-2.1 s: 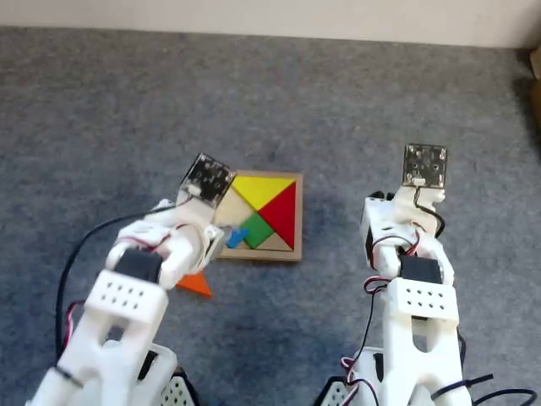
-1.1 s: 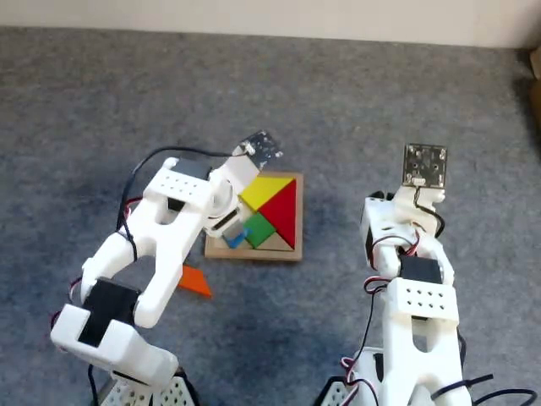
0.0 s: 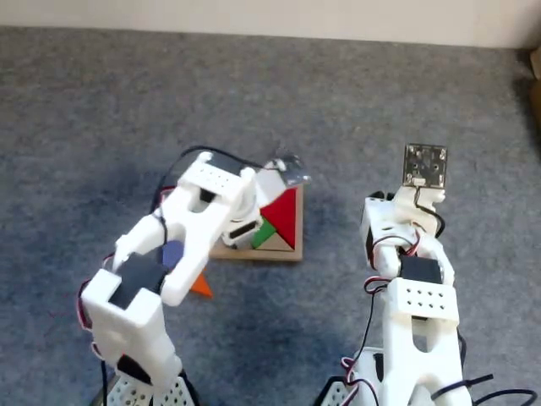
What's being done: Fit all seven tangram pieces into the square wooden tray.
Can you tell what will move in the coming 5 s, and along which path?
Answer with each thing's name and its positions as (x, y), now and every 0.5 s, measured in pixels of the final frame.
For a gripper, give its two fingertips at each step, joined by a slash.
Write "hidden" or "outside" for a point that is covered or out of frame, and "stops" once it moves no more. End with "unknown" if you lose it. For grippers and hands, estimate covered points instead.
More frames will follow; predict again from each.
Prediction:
small light blue triangle: hidden (218, 231) (218, 231) hidden (223, 227) (232, 219) (238, 214) stops
left gripper: (232, 224)/(243, 246) (218, 214)/(228, 231) (210, 219)/(224, 240) (208, 222)/(225, 242) (209, 214)/(225, 230) (220, 208)/(236, 223) (231, 202)/(249, 218) (197, 192)/(219, 211) (167, 217)/(190, 237) (174, 258)/(200, 274) (178, 273)/(205, 286)

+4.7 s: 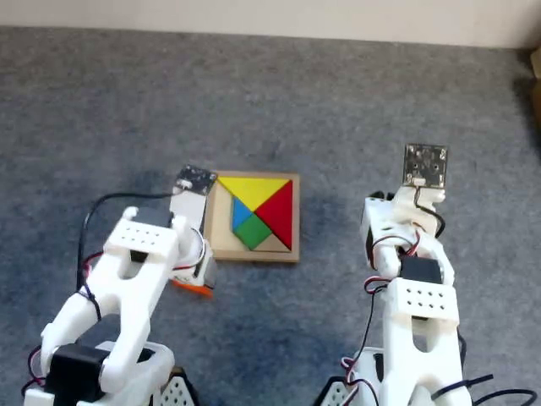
orange parallelogram: (191, 280) (174, 280) (153, 282) (150, 281) (144, 277) (140, 264) (157, 242) (193, 220) (212, 207) (227, 209) (228, 211)
left gripper: (183, 272)/(211, 287) (160, 266)/(186, 278) (132, 257)/(158, 269) (132, 262)/(159, 273) (135, 266)/(155, 275) (133, 255)/(152, 263) (150, 233)/(168, 242) (187, 211)/(206, 219) (206, 199)/(225, 207) (220, 202)/(248, 214) (216, 199)/(241, 209)

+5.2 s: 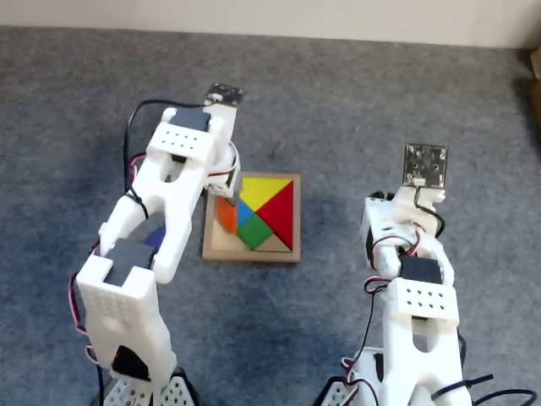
left gripper: (212, 197)/(235, 205) (202, 198)/(224, 208) (200, 199)/(222, 208) (201, 182)/(224, 190) (187, 175)/(212, 183) (148, 197)/(176, 208) (137, 230)/(166, 243) (140, 240)/(166, 260) (142, 240)/(160, 259) (157, 234)/(172, 252) (192, 227)/(204, 245)

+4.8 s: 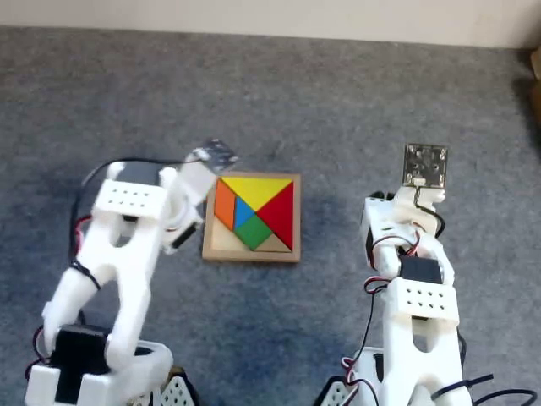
left gripper: (169, 230)/(182, 248) (227, 223)/(238, 242) (213, 206)/(225, 226) (198, 190)/(213, 210) (168, 194)/(187, 208) (127, 218)/(149, 221) (119, 228)/(142, 229) stops
right gripper: (380, 193)/(391, 194) (380, 193)/(391, 194) (380, 193)/(391, 194) (380, 193)/(391, 194) (354, 193)/(366, 193) (291, 200)/(303, 196) (234, 223)/(243, 217) (238, 233)/(247, 227) (241, 226)/(250, 220) (244, 218)/(253, 213) (248, 214)/(257, 209)

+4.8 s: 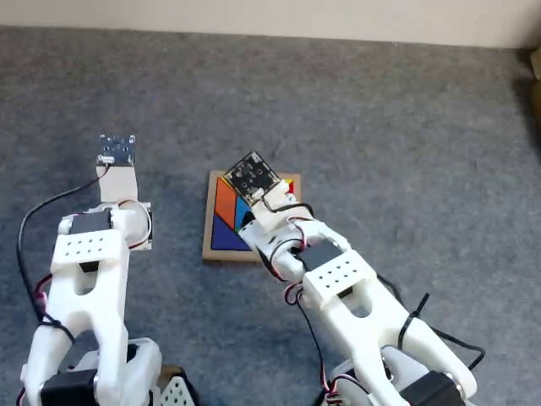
left gripper: (118, 229)/(140, 232) (116, 226)/(139, 228) (114, 225)/(136, 226) (114, 229)/(135, 228) (115, 231)/(135, 230) (119, 237)/(138, 237) (126, 259)/(143, 259) (131, 277)/(146, 277) stops
right gripper: (246, 214)/(254, 209) (251, 214)/(260, 209) (256, 213)/(265, 208) (298, 218)/(308, 214) (327, 244)/(338, 241) (341, 264)/(351, 262) (350, 276)/(361, 274) (356, 287)/(367, 285) stops

